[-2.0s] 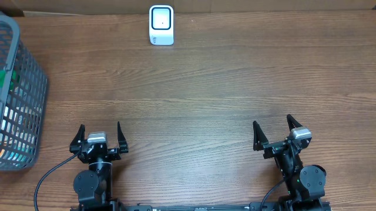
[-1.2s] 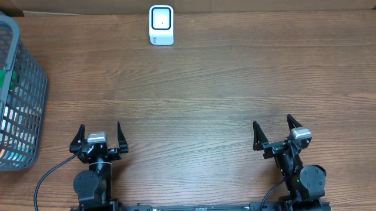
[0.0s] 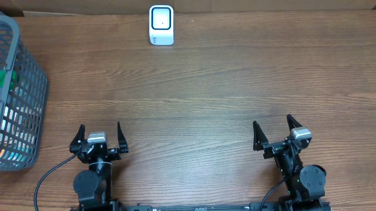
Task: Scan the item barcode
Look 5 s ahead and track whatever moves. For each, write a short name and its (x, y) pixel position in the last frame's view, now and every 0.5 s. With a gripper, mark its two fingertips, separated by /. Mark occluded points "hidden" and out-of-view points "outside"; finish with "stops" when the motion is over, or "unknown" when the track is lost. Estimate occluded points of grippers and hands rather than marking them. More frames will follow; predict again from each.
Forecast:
robot's left gripper: (83, 125)/(117, 123) (84, 125)/(117, 123) (76, 116)/(114, 114) (68, 90)/(107, 82) (73, 64)/(108, 55) outside outside outside outside outside/(0, 66) outside/(5, 66)

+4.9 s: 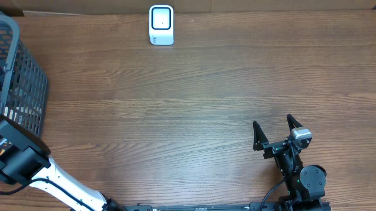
jar with green lid: hidden hidden hidden (8, 81) hidden hidden hidden hidden hidden hidden (34, 48)
robot's left gripper: outside/(5, 67) outside/(9, 63) outside/(13, 61) outside/(12, 51) outside/(17, 58) outside/(20, 65) outside/(15, 64) outside/(12, 62) outside/(12, 64) outside (7, 48)/(29, 32)

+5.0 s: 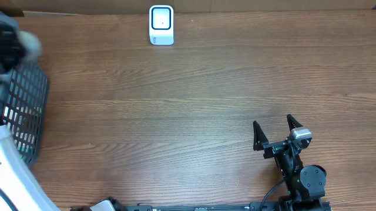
jar with green lid: (27, 46) (132, 78) (180, 91) (182, 93) (184, 95) stops
robot's left gripper: outside/(17, 30) (117, 67)/(137, 62) (170, 79)/(188, 79) (176, 93)/(193, 92) (171, 96)/(195, 94) (127, 52)/(161, 41) outside outside outside outside/(8, 104) (5, 119)/(8, 115)

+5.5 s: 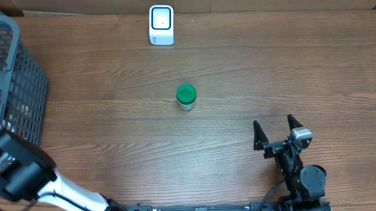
brown and cream snack pouch: (8, 118) hidden (42, 93) (111, 103) (141, 107) (144, 107) (147, 108) (147, 108) (147, 108) (149, 111) (151, 116)
robot's left gripper: outside outside (40, 74)/(40, 73) (134, 94)/(135, 94) (150, 101)/(150, 101) (145, 98)/(160, 100) (141, 79)/(156, 78) (135, 89)/(150, 86) (140, 102)/(147, 100) (145, 115)/(145, 115) (145, 118)/(146, 118)

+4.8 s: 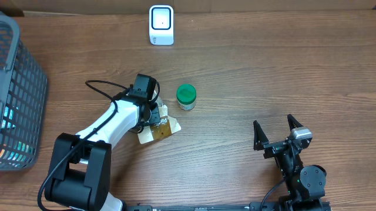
brown and cream snack pouch: (151, 116) (151, 116) (151, 118) (150, 119) (152, 106) (152, 103) (152, 103) (151, 104) (149, 102) (146, 99) (146, 98)
robot's left gripper: (145, 118)/(145, 118) (146, 116)/(146, 116) (145, 87)/(145, 87) (143, 102)/(143, 102) (151, 85)/(151, 85) (152, 76)/(152, 76) (145, 92)/(146, 92) (145, 100)/(147, 99) (142, 98)/(152, 98) (139, 96)/(153, 96) (139, 57)/(154, 56)

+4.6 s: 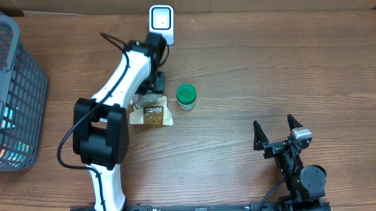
robot's left gripper: (140, 89)/(153, 88) (134, 49)/(151, 47) (20, 59)/(39, 46) outside outside outside outside/(1, 88) outside/(1, 95) outside/(6, 103) outside outside

